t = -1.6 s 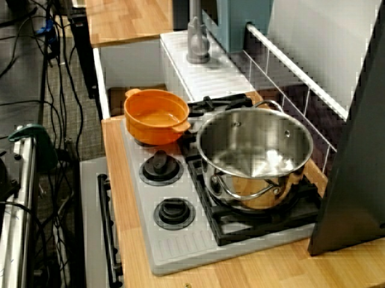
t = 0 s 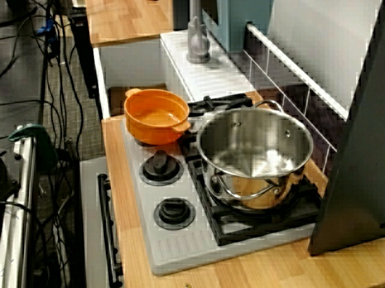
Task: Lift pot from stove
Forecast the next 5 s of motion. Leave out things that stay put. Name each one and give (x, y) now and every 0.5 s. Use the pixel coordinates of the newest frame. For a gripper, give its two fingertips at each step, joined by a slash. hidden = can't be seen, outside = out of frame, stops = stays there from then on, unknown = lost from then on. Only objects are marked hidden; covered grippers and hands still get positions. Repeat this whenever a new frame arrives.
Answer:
small orange pot: (157, 117) (157, 117) (157, 117) (157, 117) (157, 117) (157, 117) (157, 117) (157, 117) (154, 115) (148, 112) (146, 88)
black robot gripper: outside outside (143, 36)/(163, 16) (149, 47)/(168, 28) (159, 67)/(177, 47) (162, 70)/(179, 49) (163, 80)/(180, 59) (160, 100)/(176, 81) (158, 111)/(172, 94) (158, 106)/(166, 95) (158, 85)/(165, 75)

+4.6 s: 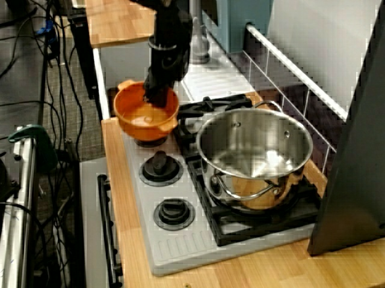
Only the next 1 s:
small orange pot: (146, 111) (147, 78) (151, 51)
black robot gripper: (158, 105)/(165, 95) (159, 76)/(167, 66) (163, 49)/(170, 40)

